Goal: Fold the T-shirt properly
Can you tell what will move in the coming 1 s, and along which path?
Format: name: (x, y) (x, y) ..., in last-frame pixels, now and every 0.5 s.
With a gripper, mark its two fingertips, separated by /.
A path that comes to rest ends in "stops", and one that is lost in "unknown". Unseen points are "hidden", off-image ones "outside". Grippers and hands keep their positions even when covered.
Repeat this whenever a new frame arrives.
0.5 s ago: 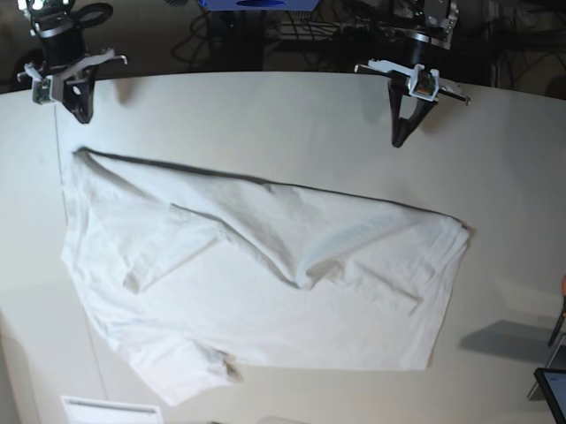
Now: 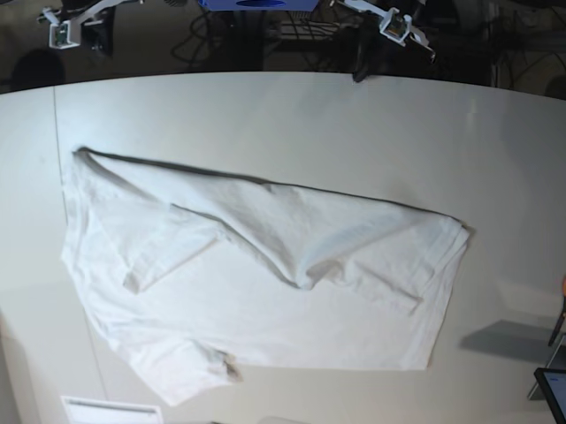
left gripper: (105, 56)/(109, 56) outside (176, 46)/(180, 46)
right gripper: (356, 81)/(358, 81) outside (337, 55)/(341, 56)

